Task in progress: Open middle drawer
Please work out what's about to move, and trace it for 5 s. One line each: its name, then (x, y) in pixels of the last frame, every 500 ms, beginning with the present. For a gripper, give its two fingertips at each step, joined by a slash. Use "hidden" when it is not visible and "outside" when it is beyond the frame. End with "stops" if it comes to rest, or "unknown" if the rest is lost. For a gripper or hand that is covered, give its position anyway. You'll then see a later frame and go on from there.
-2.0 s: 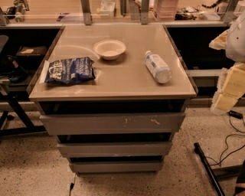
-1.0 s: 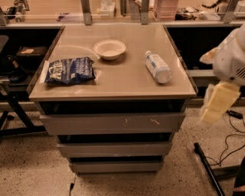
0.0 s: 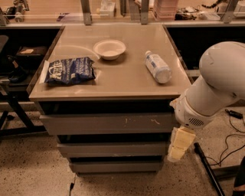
robot gripper: (170, 104)/(173, 159) (163, 119)/(163, 171) (156, 133)/(153, 182) (150, 144)/(146, 190) (149, 145)/(145, 192) (143, 147)/(138, 189) (140, 149)/(134, 187) (142, 145)/(135, 182) (145, 141)/(136, 177) (145, 140)/(136, 174) (146, 139)/(137, 171)

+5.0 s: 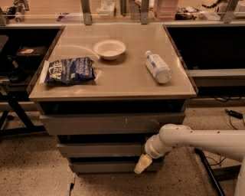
grey drawer: (114, 145) (114, 146) (114, 146) (114, 147) (114, 148) (114, 148) (114, 149) (114, 150) (114, 152) (114, 154) (114, 155)
robot gripper: (146, 139)/(137, 171) (144, 139)/(135, 172) (142, 140)/(132, 175) (142, 142)/(133, 169) (141, 143)/(134, 162) (140, 144)/(135, 158) (140, 145)/(135, 159) (139, 147)/(135, 158) (137, 151)/(135, 158) (137, 155)/(136, 163) (138, 158)/(136, 165)

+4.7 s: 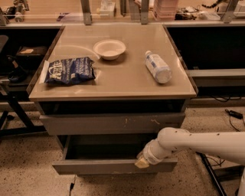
grey drawer: (114, 155) (114, 155) (114, 156) (114, 157) (114, 160) (114, 161) (114, 162) (114, 163) (114, 165) (115, 168) (115, 170)
robot gripper: (137, 157)/(136, 164) (138, 158)/(136, 166) (138, 159)/(136, 167) (138, 161)/(137, 169) (142, 167)/(141, 171) (142, 167)/(141, 171) (142, 168)/(141, 173) (142, 171)/(141, 176) (143, 175)/(142, 180) (146, 178)/(145, 183) (149, 181)/(147, 187)

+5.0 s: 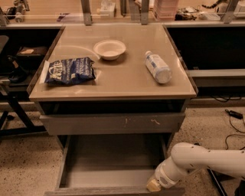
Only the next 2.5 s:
grey drawer: (115, 170) (115, 173) (115, 175) (115, 177) stops
robot gripper: (149, 181)/(147, 187) (151, 186)/(149, 191) (153, 190)/(151, 194) (156, 193)/(155, 194) (162, 194)/(161, 194) (169, 194)/(167, 194)

